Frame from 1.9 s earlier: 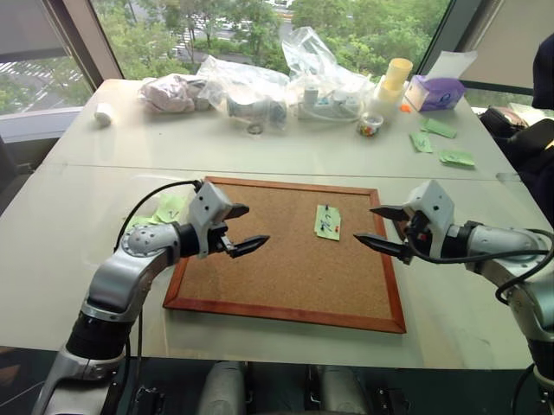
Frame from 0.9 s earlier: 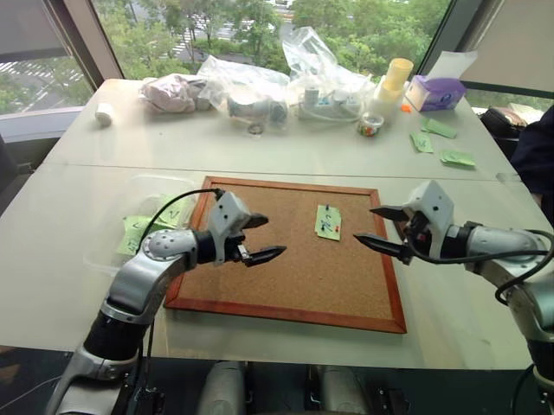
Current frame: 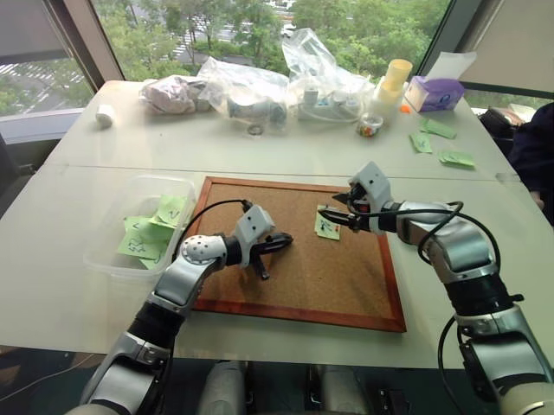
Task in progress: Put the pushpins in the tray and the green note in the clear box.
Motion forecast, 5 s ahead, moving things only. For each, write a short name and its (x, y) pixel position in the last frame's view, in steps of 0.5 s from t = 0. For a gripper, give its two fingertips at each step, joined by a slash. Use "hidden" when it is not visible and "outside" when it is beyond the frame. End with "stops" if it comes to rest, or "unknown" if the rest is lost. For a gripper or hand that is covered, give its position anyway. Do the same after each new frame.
black pushpin: (326, 207) (326, 207) (326, 207) (394, 193) hidden hidden hidden hidden (410, 210) hidden (410, 210)
red pushpin: (337, 229) (337, 229) (337, 229) (337, 229) (337, 229) (337, 229) (337, 229) (337, 229) (338, 227) (390, 205) (412, 217)
right gripper: (318, 211)/(332, 196) (319, 209)/(327, 202) (323, 207)/(325, 205) (391, 192)/(395, 189) (371, 204)/(381, 197) (352, 215)/(368, 205) (336, 227)/(349, 217) (333, 228)/(340, 222) (334, 226)/(338, 223) (387, 204)/(391, 201) (404, 219)/(413, 216)

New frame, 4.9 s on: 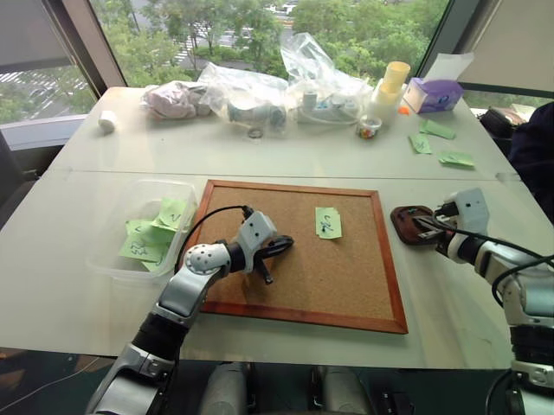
red pushpin: (412, 217) (411, 216) (409, 215) (408, 214) (406, 212) (404, 212) hidden (403, 210) hidden (403, 210) (403, 210)
dark blue pushpin: (323, 228) (323, 228) (323, 228) (323, 228) (320, 218) (333, 211) (374, 214) (403, 220) hidden (403, 220) (403, 220)
green paper note: (328, 222) (328, 222) (328, 222) (328, 222) (326, 222) (324, 222) (322, 221) (322, 221) (322, 221) (322, 221) (306, 215)
left gripper: (294, 241)/(293, 238) (294, 241)/(293, 238) (294, 241)/(293, 238) (293, 241)/(291, 238) (291, 242)/(290, 238) (285, 242)/(283, 238) (275, 237)/(273, 233) (274, 222)/(272, 218) (290, 197)/(288, 193) stops
right gripper: (411, 219)/(420, 215) (377, 222)/(386, 217) (343, 226)/(351, 219) (315, 231)/(323, 223) (315, 218)/(320, 214) (330, 210)/(332, 207) (371, 212)/(374, 210) (401, 222)/(411, 214) (352, 209)/(378, 192) (313, 227)/(330, 213) (306, 227)/(310, 224)

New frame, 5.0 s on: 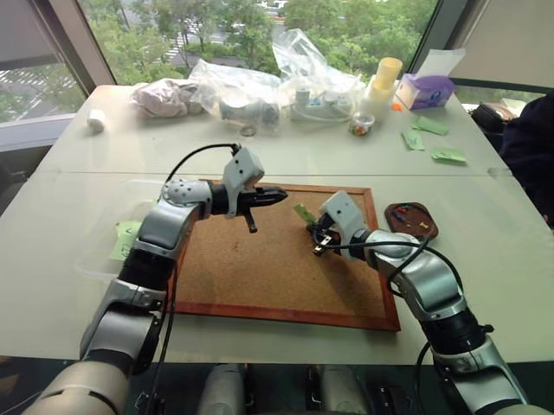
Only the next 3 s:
green paper note: (306, 215) (308, 220) (306, 224) (296, 194) (287, 164) (217, 181) (164, 228)
left gripper: (287, 195)/(286, 192) (287, 218)/(285, 214) (301, 227)/(298, 201) (291, 196)/(288, 181) (281, 165)/(279, 162) (213, 181)/(201, 168) (163, 226)/(139, 202)

